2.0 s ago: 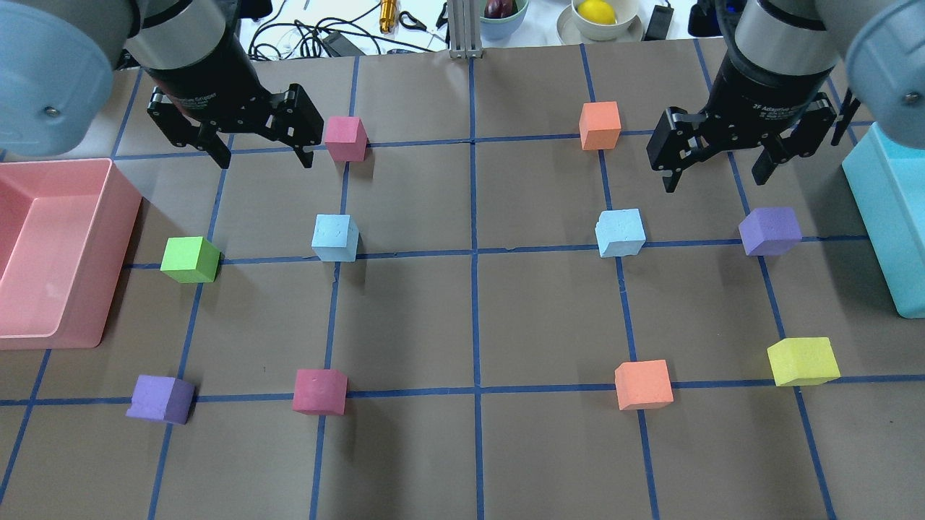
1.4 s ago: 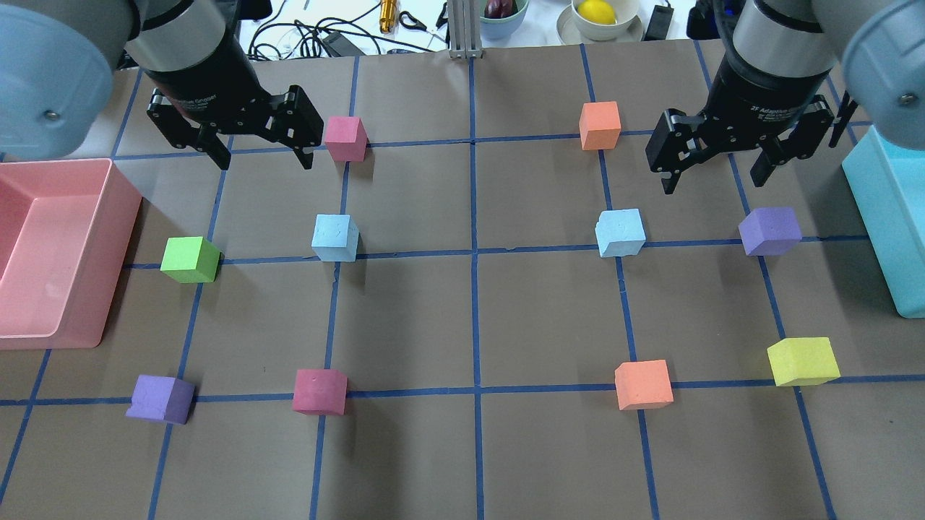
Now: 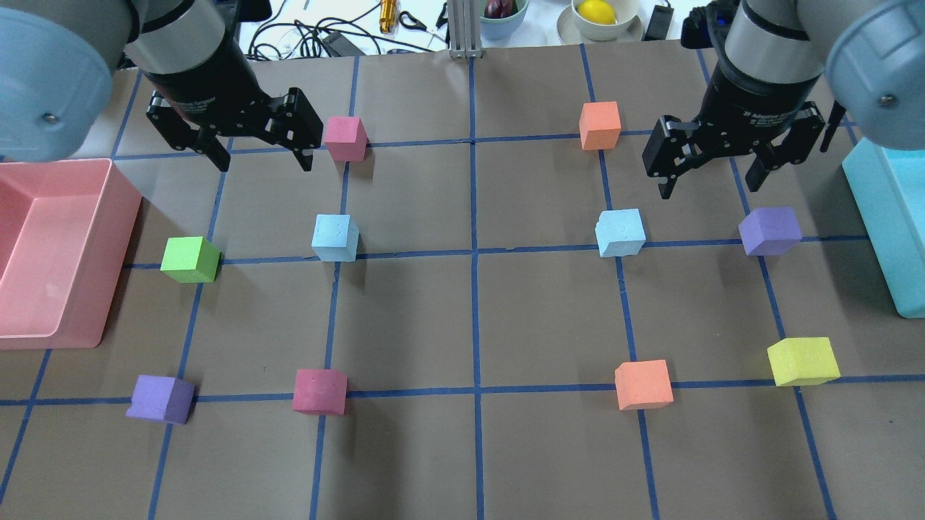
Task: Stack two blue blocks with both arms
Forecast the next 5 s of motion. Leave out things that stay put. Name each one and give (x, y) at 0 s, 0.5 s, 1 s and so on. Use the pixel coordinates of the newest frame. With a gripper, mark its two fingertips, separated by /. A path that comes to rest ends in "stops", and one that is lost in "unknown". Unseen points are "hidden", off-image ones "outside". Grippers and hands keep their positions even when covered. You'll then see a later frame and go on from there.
light blue block: (620, 233) (620, 233) (620, 233) (620, 233) (620, 233) (615, 222) (608, 208) (534, 183) (492, 186) (480, 190) (479, 194)
robot's right gripper: (665, 191)/(745, 185) (636, 176)/(701, 169) (616, 191)/(672, 185) (610, 218)/(663, 210) (601, 228)/(651, 221) (604, 235)/(643, 229) (595, 209)/(626, 206) (521, 180)/(552, 180) (473, 184)/(501, 185) (470, 191)/(497, 192) (470, 194)/(496, 195)

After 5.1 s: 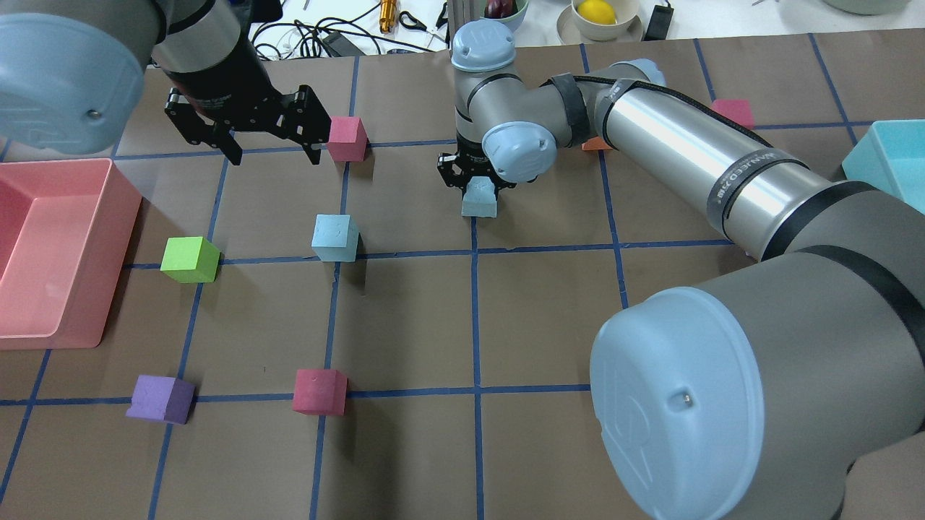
light blue block: (335, 237) (335, 237) (335, 237) (335, 238) (334, 240) (336, 239) (345, 224) (382, 181) (441, 164) (473, 170) (474, 177)
robot's left gripper: (244, 160)/(315, 159) (287, 172)/(346, 174) (299, 213)/(350, 217) (299, 235)/(348, 237) (311, 241)/(358, 240) (322, 243)/(367, 241) (332, 233)/(359, 232) (366, 177)/(397, 177) (439, 163)/(470, 161) (459, 173)/(489, 171) (459, 181)/(489, 179)
robot's right gripper: (468, 195)/(496, 196) (455, 193)/(502, 195) (461, 183)/(511, 186) (527, 145)/(585, 151) (605, 167)/(673, 170) (646, 191)/(722, 193) (659, 201)/(738, 199) (658, 193)/(736, 190) stops

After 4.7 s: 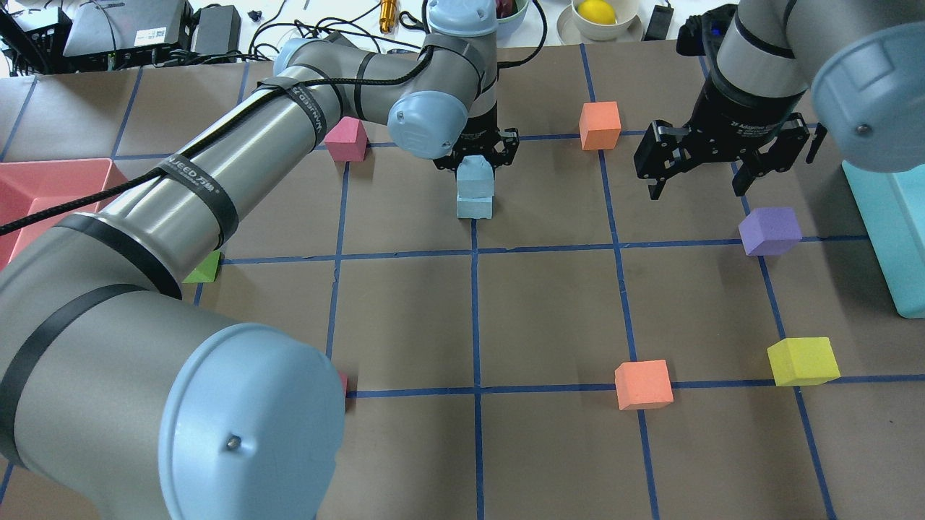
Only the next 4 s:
robot's left gripper: (459, 178)/(489, 176) (458, 182)/(488, 180) (453, 185)/(493, 183) (443, 162)/(496, 158) (375, 106)/(440, 100) (276, 104)/(353, 100) (235, 170)/(315, 164) stops

